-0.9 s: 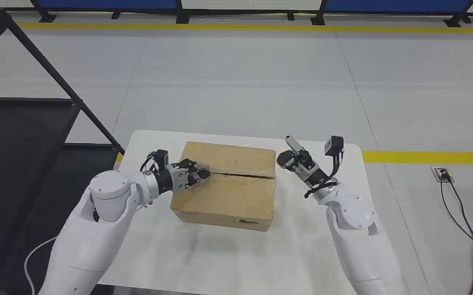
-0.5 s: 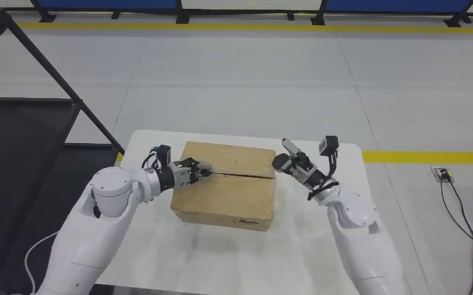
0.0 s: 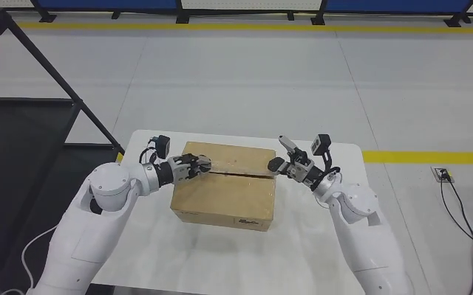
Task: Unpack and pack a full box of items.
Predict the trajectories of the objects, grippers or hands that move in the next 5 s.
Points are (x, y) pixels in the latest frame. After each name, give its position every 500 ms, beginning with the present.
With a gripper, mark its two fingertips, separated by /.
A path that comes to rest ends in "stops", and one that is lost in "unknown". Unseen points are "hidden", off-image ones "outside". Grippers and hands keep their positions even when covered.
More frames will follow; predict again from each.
clear tape strip: (241, 169) (242, 170) (241, 175) (240, 176) (240, 178) (239, 181) stops
robot's left gripper: (211, 160)/(211, 160) (213, 160)/(214, 160) (213, 165)/(213, 165) (212, 167)/(213, 166) (206, 173)/(213, 159) (188, 175)/(193, 148) (164, 183)/(159, 154) (174, 190)/(170, 162) (173, 190)/(170, 161) stops
robot's right gripper: (282, 135)/(271, 162) (276, 138)/(266, 166) (273, 147)/(266, 174) (266, 151)/(262, 178) (247, 152)/(248, 179) (233, 155)/(239, 179) (210, 161)/(221, 181) (196, 156)/(210, 178) (196, 154)/(211, 176) (220, 152)/(231, 174) (249, 148)/(255, 172)

